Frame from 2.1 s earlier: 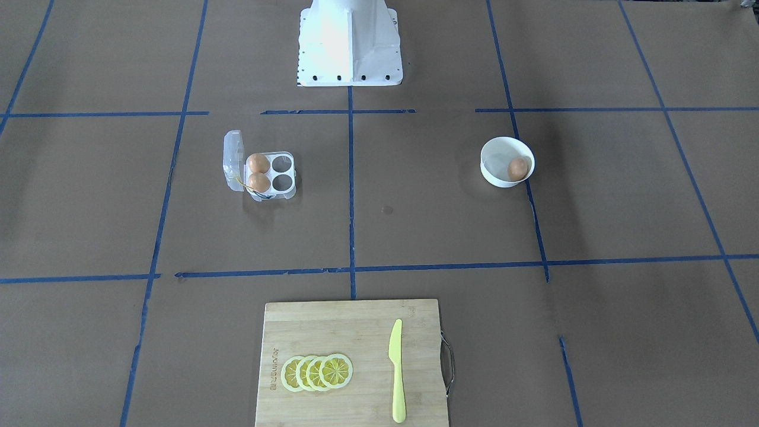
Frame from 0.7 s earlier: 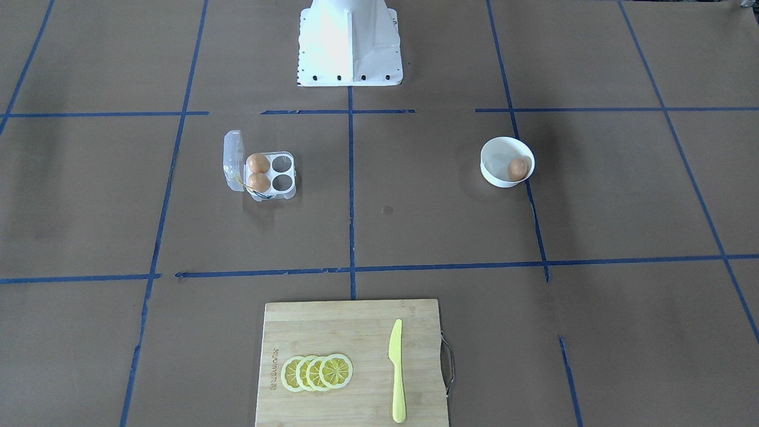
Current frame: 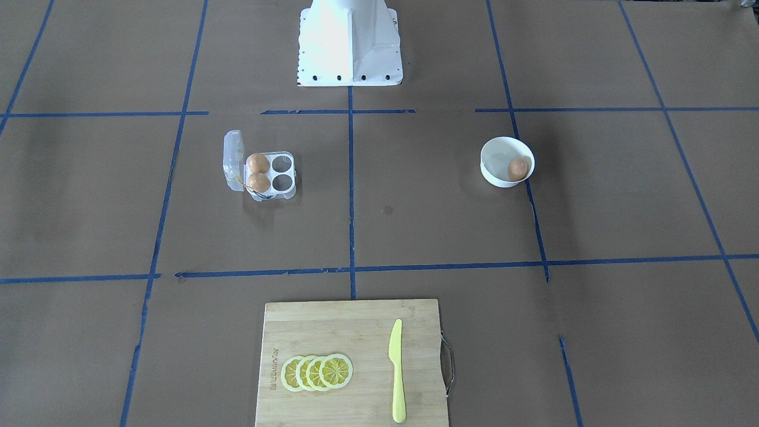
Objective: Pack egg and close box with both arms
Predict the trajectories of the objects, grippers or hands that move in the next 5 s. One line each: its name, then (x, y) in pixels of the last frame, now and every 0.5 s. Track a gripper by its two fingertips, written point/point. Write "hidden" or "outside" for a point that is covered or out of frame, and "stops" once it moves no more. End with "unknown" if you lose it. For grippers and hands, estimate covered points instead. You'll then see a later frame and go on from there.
robot's left gripper: outside (723, 177)/(680, 143) (630, 165)/(591, 136) (561, 169)/(528, 150) (550, 169)/(519, 156) (538, 166)/(509, 155) (522, 163)/(495, 152) (521, 163)/(494, 152) (521, 164)/(494, 153) stops

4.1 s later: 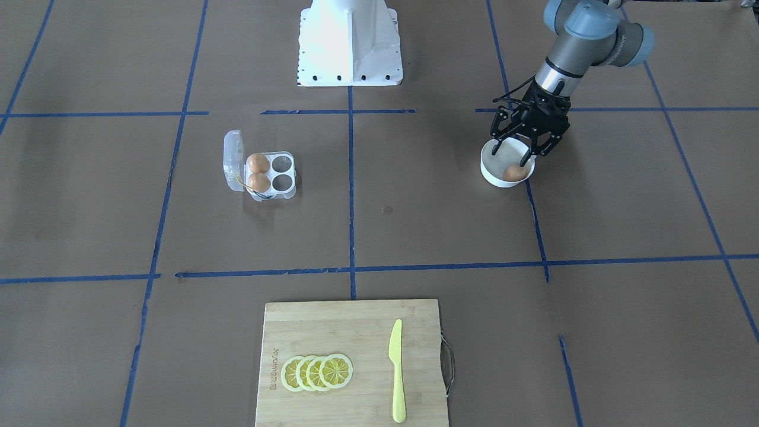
brown egg: (514, 173) (510, 173) (507, 173) (504, 173) (502, 173) (501, 174) (506, 174) (509, 172) (454, 166) (399, 159) (347, 153)
robot's left gripper: (520, 164)/(494, 153) (519, 167)/(494, 157) (519, 171)/(494, 161) (516, 177)/(491, 167) (513, 179)/(486, 168) (511, 180)/(488, 171) (515, 180)/(492, 171) (532, 176)/(508, 165) (521, 165)/(498, 150) (454, 175)/(434, 162) (351, 156)/(333, 145)

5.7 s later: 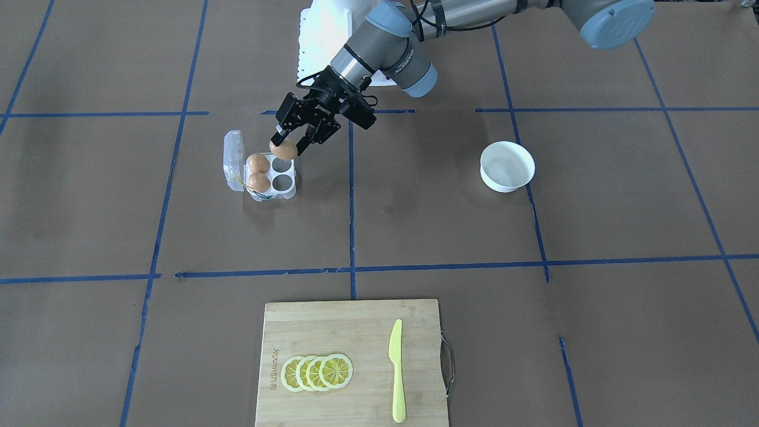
robot's left gripper: (294, 153)/(275, 145) (287, 155)/(267, 147) (285, 155)/(266, 148) (288, 155)/(265, 146) (294, 152)/(265, 139) (332, 146)/(296, 130) (427, 174)/(385, 159) (591, 201)/(541, 184) (753, 198)/(699, 184) outside outside
robot's right gripper: outside outside outside outside outside outside outside outside outside outside (40, 179)/outside

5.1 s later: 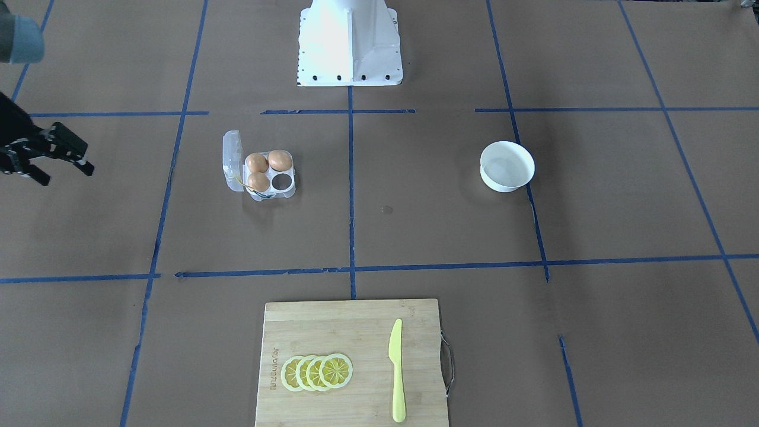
robot's right gripper: (80, 176)/(34, 186) (193, 161)/(163, 168) (253, 152)/(253, 152) (209, 176)/(209, 176) (132, 196)/(110, 199) outside outside outside stops

